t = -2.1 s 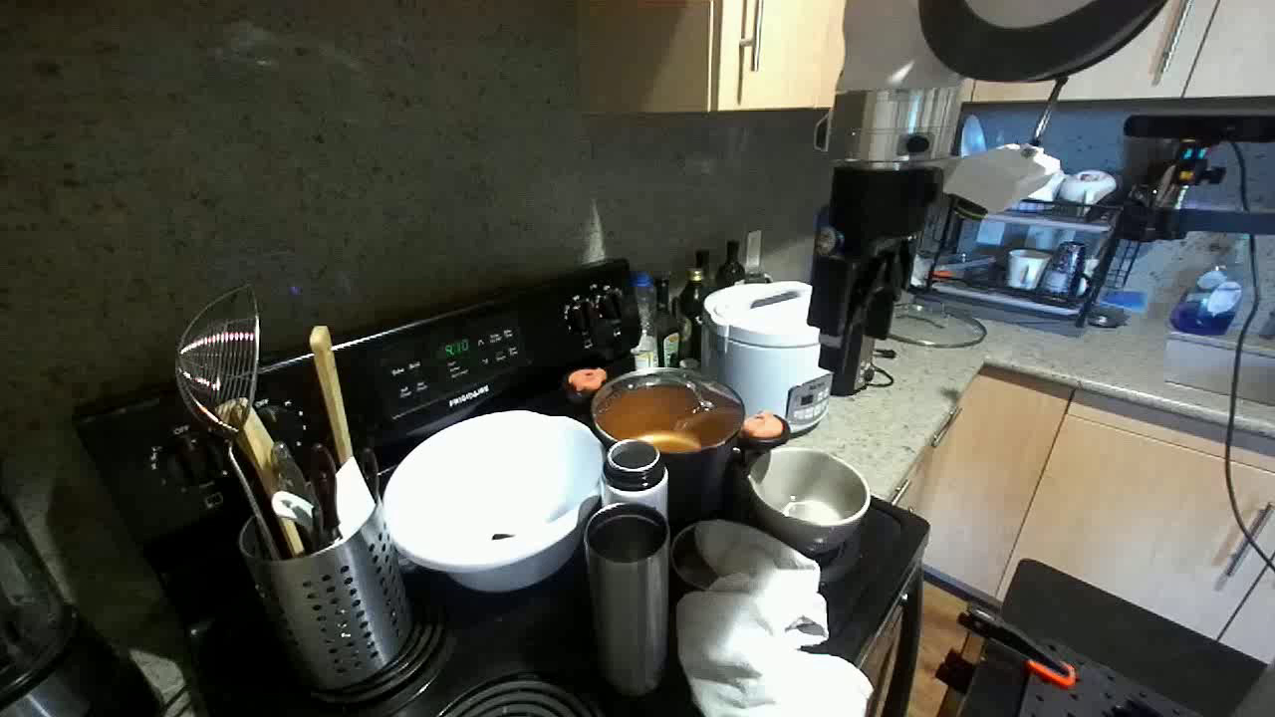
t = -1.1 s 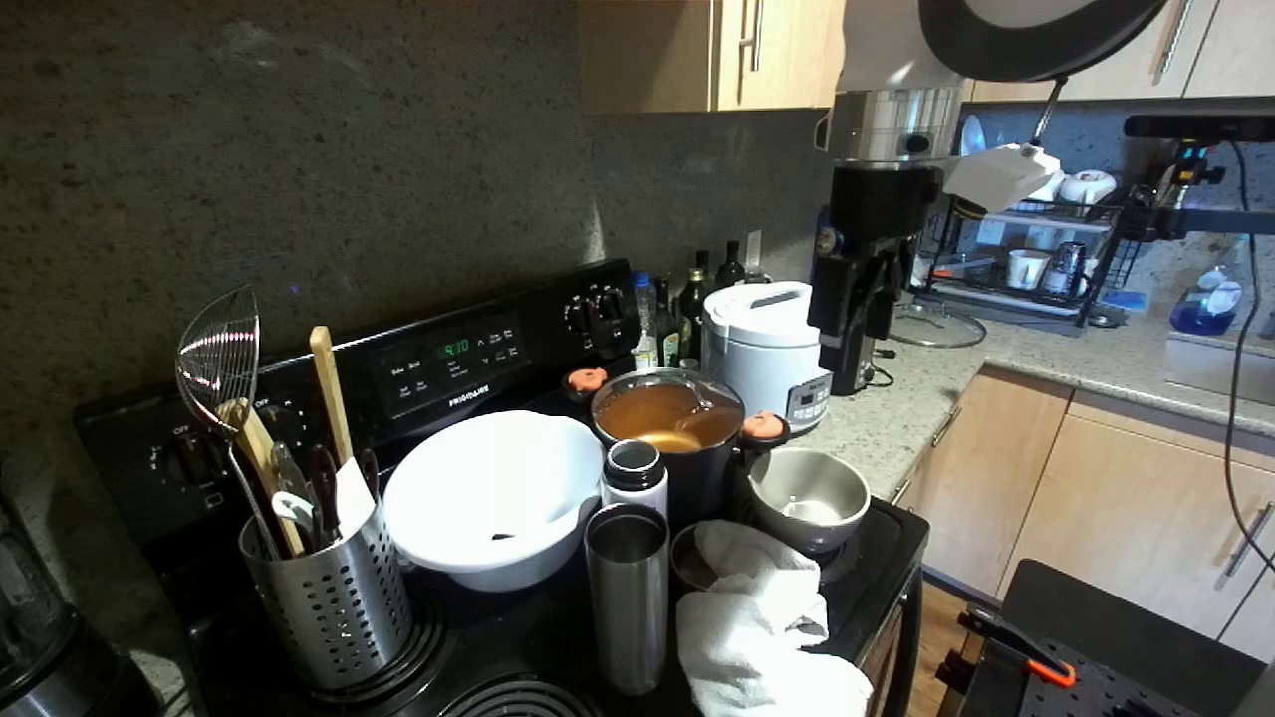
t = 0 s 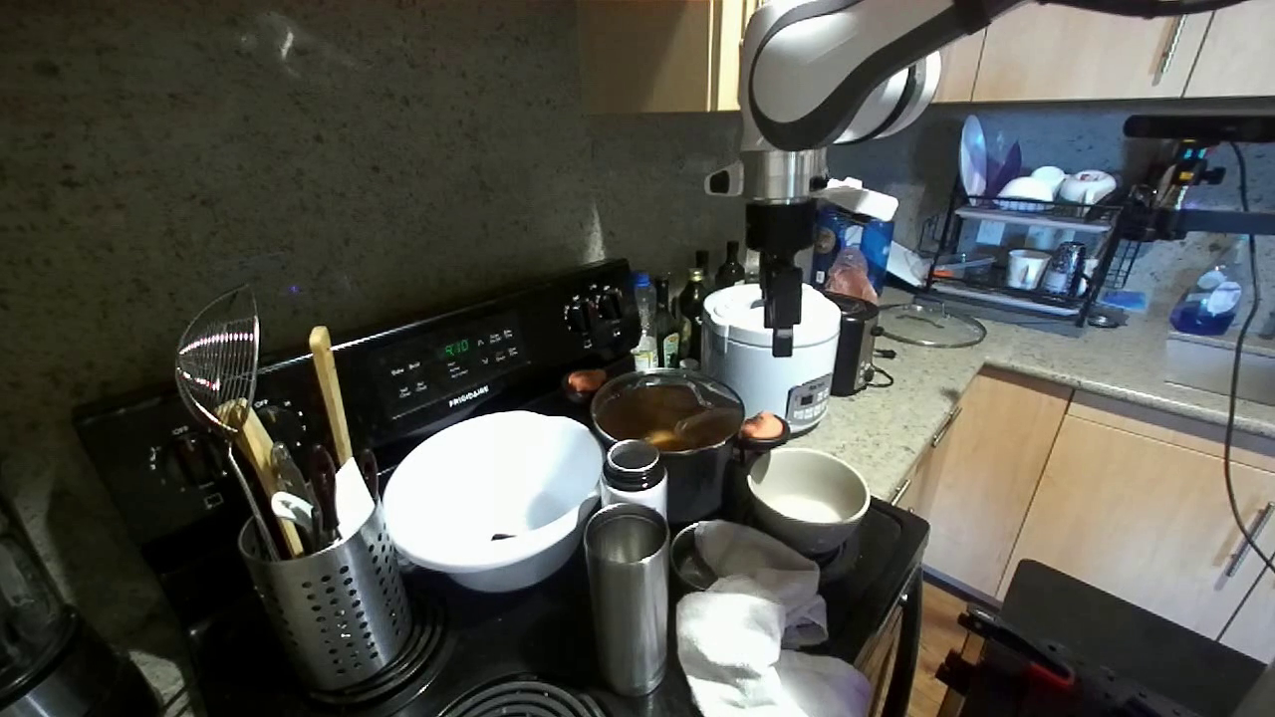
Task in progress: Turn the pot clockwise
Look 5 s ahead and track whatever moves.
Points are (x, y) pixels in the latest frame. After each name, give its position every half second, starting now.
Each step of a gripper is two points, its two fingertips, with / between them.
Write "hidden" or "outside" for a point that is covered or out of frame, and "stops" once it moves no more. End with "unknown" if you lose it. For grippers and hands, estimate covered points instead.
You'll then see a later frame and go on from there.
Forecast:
gripper: (771, 327)/(782, 354) (764, 351)/(790, 373) (755, 378)/(783, 401) (750, 391)/(778, 416) (758, 405)/(785, 429) (763, 418)/(774, 429) stops

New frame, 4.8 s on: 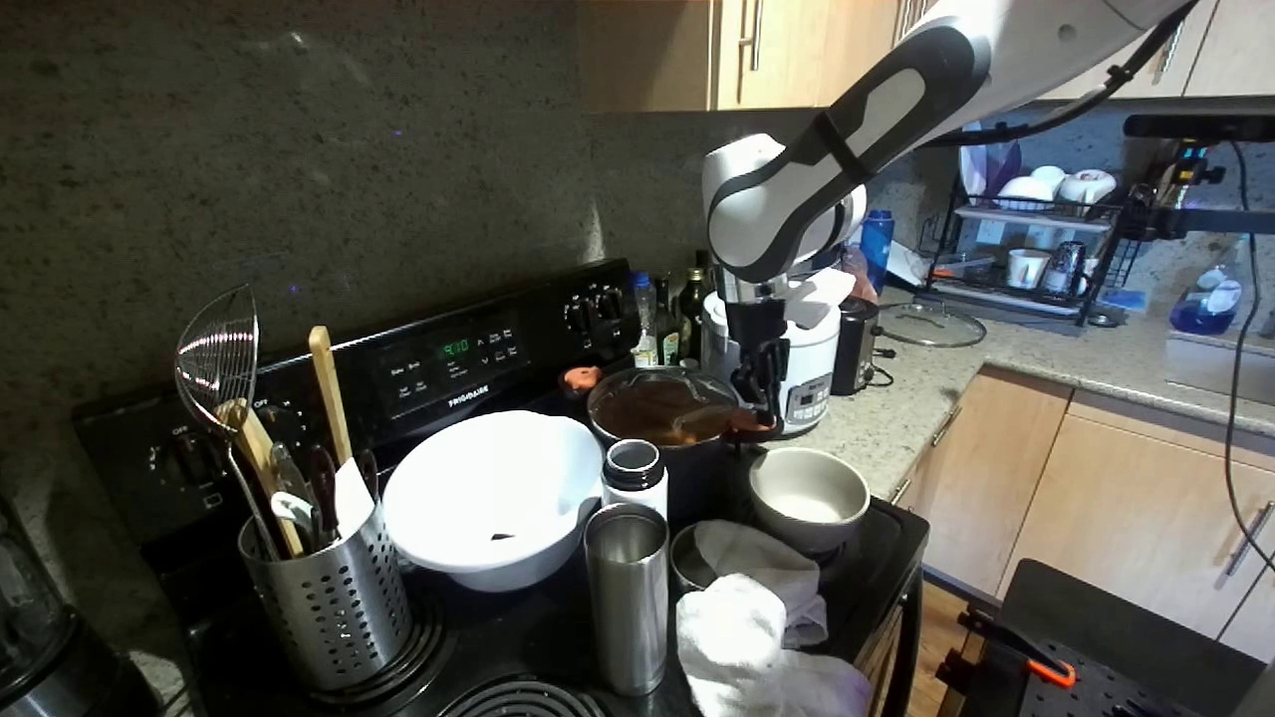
gripper: (772, 415)/(768, 421) (770, 418)/(763, 424) (764, 423)/(754, 428) (760, 425)/(750, 429) (759, 425)/(747, 428) (765, 417)/(737, 424) (776, 389)/(718, 406) (764, 357)/(711, 378) (756, 318)/(709, 341) (729, 312)/(689, 337) (672, 319)/(644, 347)

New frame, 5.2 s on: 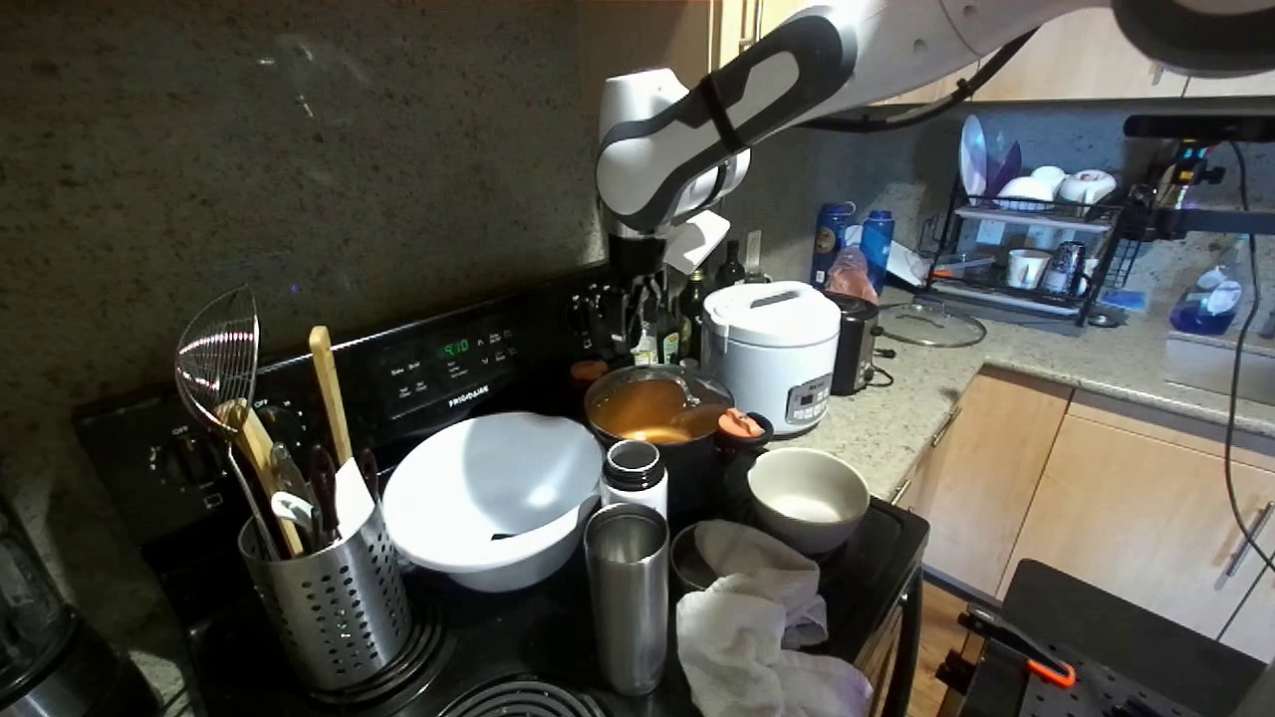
gripper: (650, 321)/(625, 350) (619, 337)/(601, 367) (601, 343)/(584, 373) (593, 352)/(582, 370) (590, 359)/(589, 360) (602, 358)/(598, 363) (606, 339)/(594, 361) (605, 351)/(597, 367) (604, 357)/(600, 366) (616, 355)/(613, 360) (631, 353)/(626, 358)

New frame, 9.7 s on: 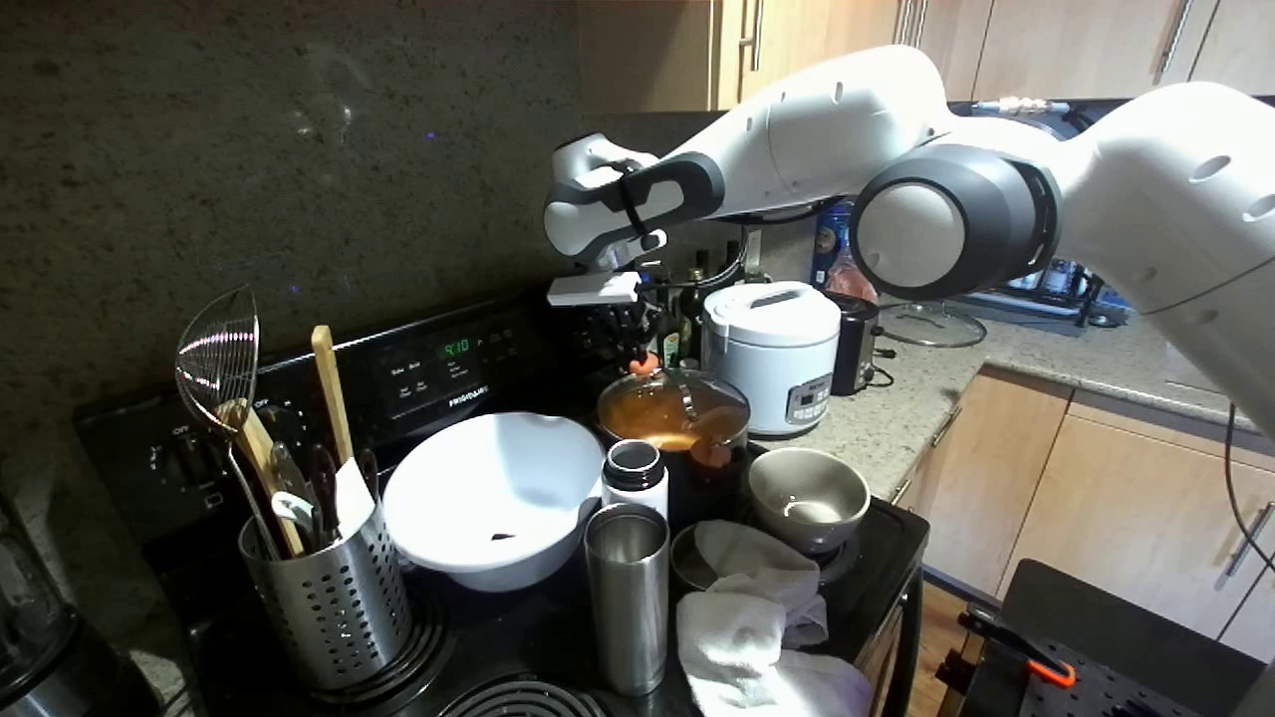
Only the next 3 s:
gripper: (645, 360)/(634, 360) (667, 358)/(634, 360) (677, 348)/(632, 352) (668, 323)/(620, 328) (660, 290)/(607, 299) (679, 277)/(623, 294) (725, 277)/(668, 302)

